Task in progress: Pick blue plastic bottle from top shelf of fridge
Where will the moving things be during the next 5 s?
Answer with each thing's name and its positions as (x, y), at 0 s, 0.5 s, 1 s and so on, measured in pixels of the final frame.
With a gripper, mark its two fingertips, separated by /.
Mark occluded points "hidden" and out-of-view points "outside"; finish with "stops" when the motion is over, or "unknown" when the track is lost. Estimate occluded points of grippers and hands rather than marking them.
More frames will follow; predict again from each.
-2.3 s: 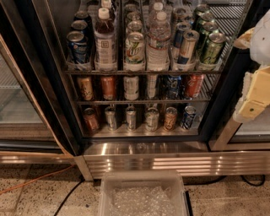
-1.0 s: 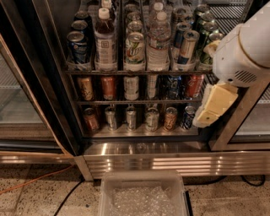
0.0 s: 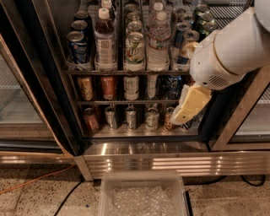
robot gripper with yellow fingers: (173, 122)/(187, 46) (159, 122)/(173, 51) (147, 120)/(160, 50) (141, 118)/(156, 50) (124, 113)/(144, 48) (110, 105)/(141, 48) (103, 102)/(139, 49) (99, 101)/(139, 51) (93, 96)/(142, 52) (89, 90)/(144, 54) (86, 85)/(143, 53)

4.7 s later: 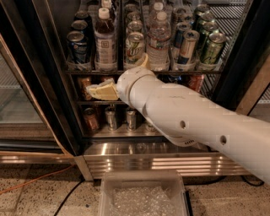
robot gripper with yellow fingers: (88, 89)/(145, 54) (86, 84)/(142, 53) (84, 79)/(139, 51) (82, 74)/(135, 49) (81, 70)/(129, 48) (83, 69)/(124, 49) (85, 67)/(124, 50) (82, 65)/(122, 48) (82, 61)/(121, 46) (85, 57)/(122, 43) (89, 50)/(122, 38)

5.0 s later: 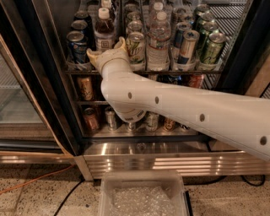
plastic tea bottle with blue label and white cap: (105, 41) (105, 41) (105, 41) (105, 41) (105, 40) (105, 40) (104, 38) (103, 35) (101, 32) (103, 30) (106, 28)
plastic tea bottle with blue label and white cap: (108, 28) (108, 28) (108, 28) (107, 28) (105, 27) (103, 27) (101, 26) (100, 25) (100, 24) hidden hidden
robot gripper with yellow fingers: (89, 50)/(122, 38) (90, 47)/(123, 36) (91, 45)/(121, 35) (91, 44)/(119, 36) (92, 44)/(118, 36) (93, 44)/(117, 37) (92, 43)/(116, 35) (91, 40)/(115, 33) (90, 38)/(114, 31) (92, 35)/(116, 28) (93, 32)/(118, 26)

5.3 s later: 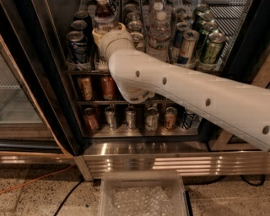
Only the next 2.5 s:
plastic tea bottle with blue label and white cap: (107, 27) (104, 34) (101, 49) (102, 48) (107, 48) (111, 48)
plastic tea bottle with blue label and white cap: hidden (105, 33) (105, 41) stops
robot gripper with yellow fingers: (94, 30)/(120, 24) (92, 38)/(117, 31) (88, 54)/(115, 47) (88, 53)/(116, 46) (92, 52)/(119, 45) (96, 53)/(121, 46)

